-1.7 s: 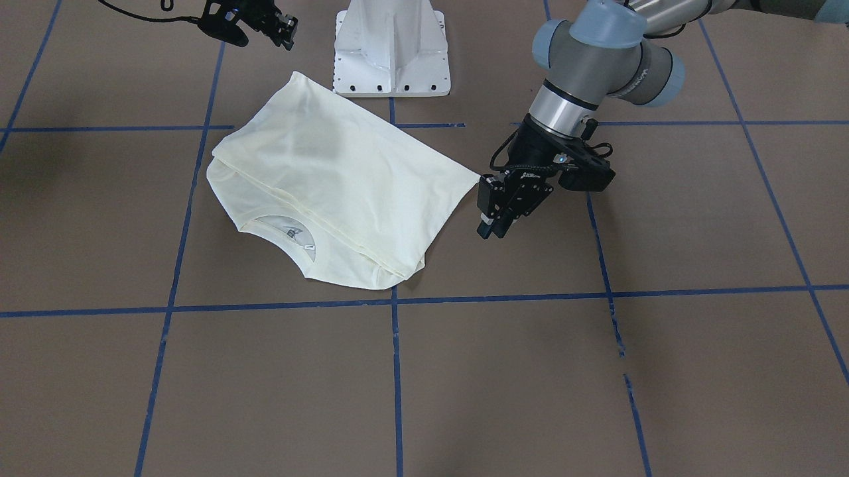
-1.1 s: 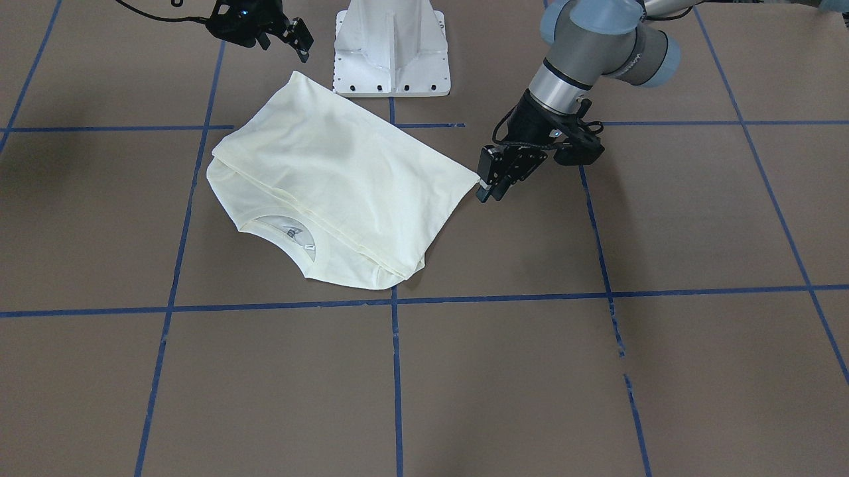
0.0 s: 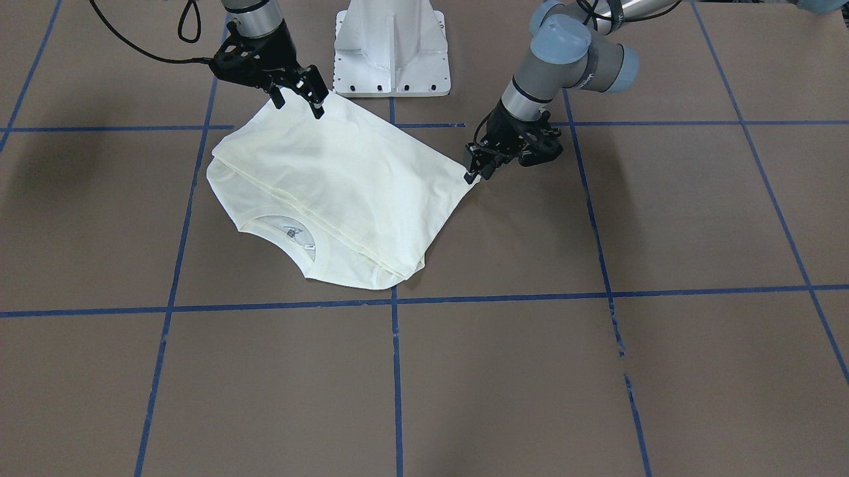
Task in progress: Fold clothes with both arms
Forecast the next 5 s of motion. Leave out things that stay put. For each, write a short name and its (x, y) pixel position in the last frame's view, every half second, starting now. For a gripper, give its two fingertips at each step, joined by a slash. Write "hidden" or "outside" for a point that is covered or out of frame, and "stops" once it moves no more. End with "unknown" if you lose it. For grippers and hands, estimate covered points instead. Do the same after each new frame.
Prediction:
cream white T-shirt: (337, 187) (337, 187) (337, 188) (352, 214) (373, 249) (376, 258) stops
robot's left gripper: (483, 180)/(467, 183) (480, 180)/(466, 183) (474, 182)/(473, 182) (495, 234)/(495, 234) (475, 334)/(474, 334) (455, 356)/(445, 359) (462, 318)/(449, 320) (466, 304)/(452, 306) (473, 299)/(459, 300) stops
robot's right gripper: (320, 118)/(284, 109) (326, 118)/(290, 110) (327, 119)/(291, 110) (330, 121)/(294, 113) (338, 123)/(303, 117) (348, 126)/(312, 121) (359, 143)/(328, 134) (351, 159)/(325, 147) (343, 159)/(318, 146) stops

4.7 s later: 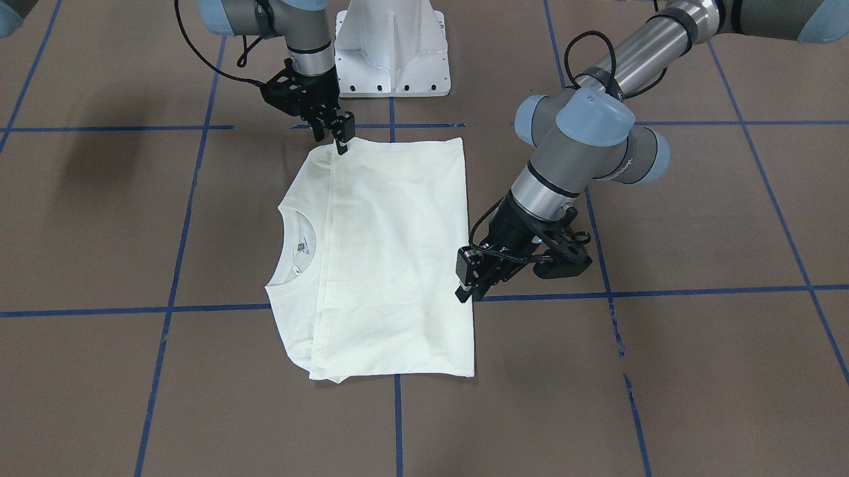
robot's left gripper: (473, 298)/(459, 300) (474, 295)/(461, 296) (477, 291)/(463, 292) (479, 287)/(465, 288) (478, 286)/(465, 287) (476, 283)/(463, 284) (475, 281)/(462, 282) (479, 278)/(465, 279) stops

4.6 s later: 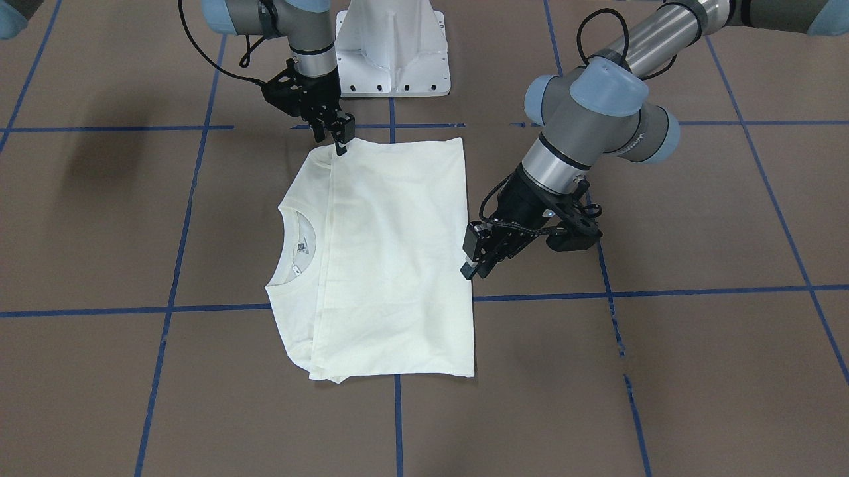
robot's left gripper: (478, 276)/(465, 277) (481, 272)/(468, 273) (483, 267)/(470, 268) (488, 260)/(474, 261) (476, 246)/(463, 247) (462, 184)/(450, 187) (467, 157)/(456, 162) (465, 148)/(454, 153) (459, 143)/(451, 146) (452, 141)/(451, 142) (452, 128)/(451, 128)
robot's right gripper: (341, 155)/(321, 143) (343, 155)/(323, 144) (342, 155)/(325, 144) (336, 148)/(335, 147) (335, 142)/(334, 141) (333, 138)/(333, 138) (332, 138)/(331, 137) (331, 137)/(331, 137) (331, 134)/(331, 134) stops

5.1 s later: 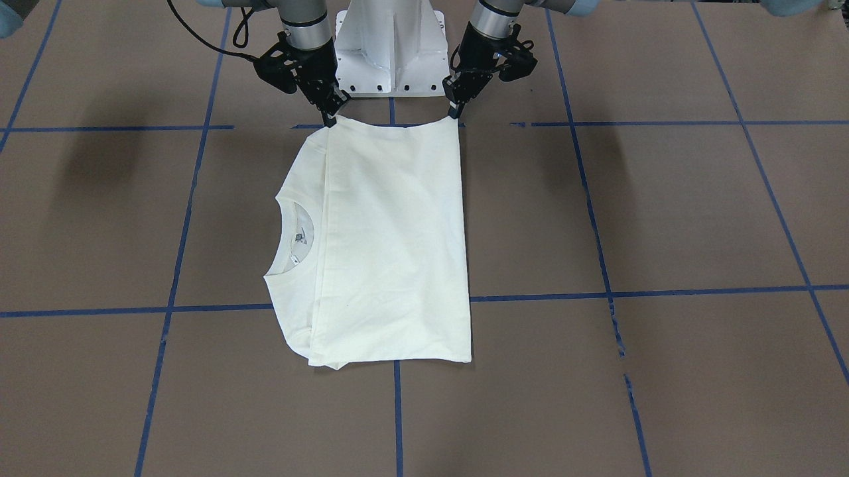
cream white T-shirt: (375, 245) (379, 233) (383, 221) (385, 220) (387, 231) (388, 242) (389, 253) (390, 262) (389, 266) stops
robot's left gripper: (452, 119)/(451, 119) (440, 80)/(440, 80) (442, 81)/(442, 81) (454, 125)/(453, 126) (470, 181)/(470, 181) (480, 230)/(479, 230) (481, 247)/(480, 248) (481, 274)/(481, 274) (486, 286)/(474, 288) (494, 266)/(494, 266) (491, 256)/(491, 256)
robot's right gripper: (332, 126)/(331, 126) (335, 103)/(334, 103) (329, 114)/(328, 113) (327, 154)/(326, 154) (337, 201)/(336, 201) (342, 242)/(342, 241) (348, 258)/(347, 258) (345, 280)/(345, 280) (344, 298)/(343, 298) (337, 303)/(337, 303) (331, 307)/(331, 306)

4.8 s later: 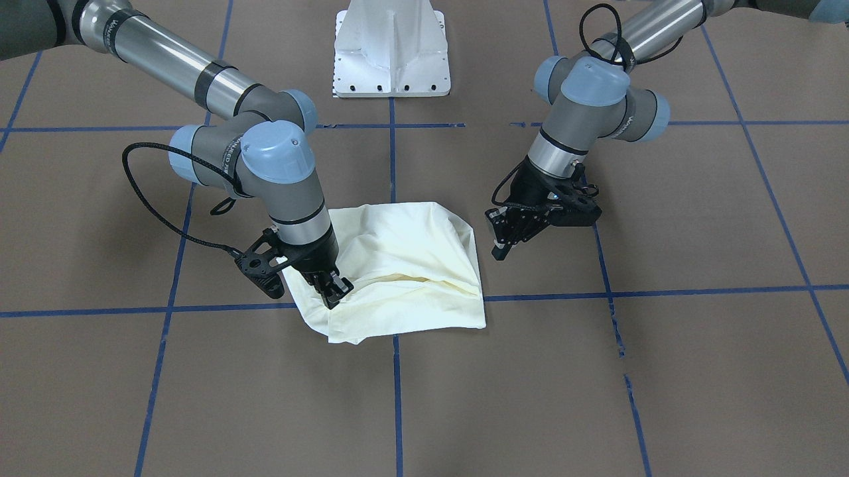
robot's left gripper: (496, 259)/(496, 259) (478, 258)/(478, 258) (461, 251)/(461, 251) (446, 233)/(446, 233) (450, 214)/(450, 214) (457, 199)/(457, 199) (451, 175)/(451, 175) (434, 190)/(433, 190) (438, 210)/(438, 210) (448, 220)/(448, 220) (451, 222)/(451, 222)

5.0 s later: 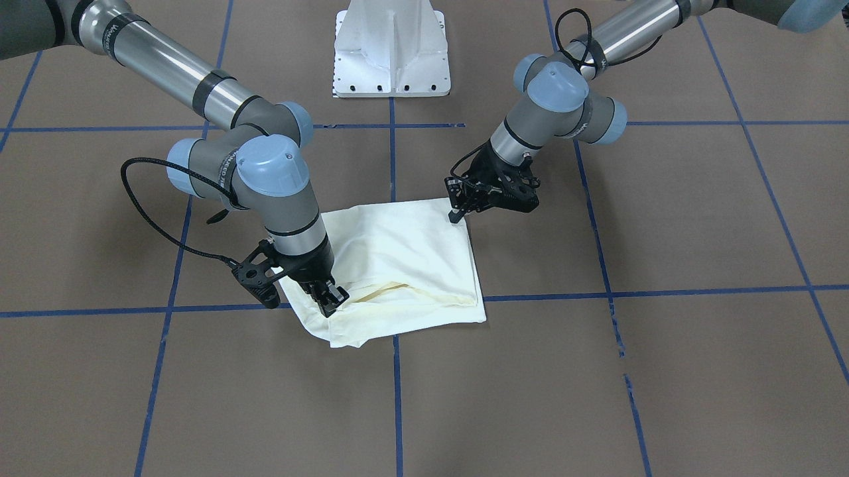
robot's left gripper: (451, 222)/(451, 222) (451, 222)/(451, 222) (473, 222)/(473, 222) (547, 231)/(547, 231) (692, 235)/(684, 233) outside outside outside/(841, 123) outside/(837, 122) outside/(835, 126) outside/(835, 125)
robot's right gripper: (329, 314)/(328, 314) (328, 316)/(327, 315) (316, 326)/(292, 307) (208, 320)/(170, 300) (33, 284)/outside outside outside outside outside outside outside

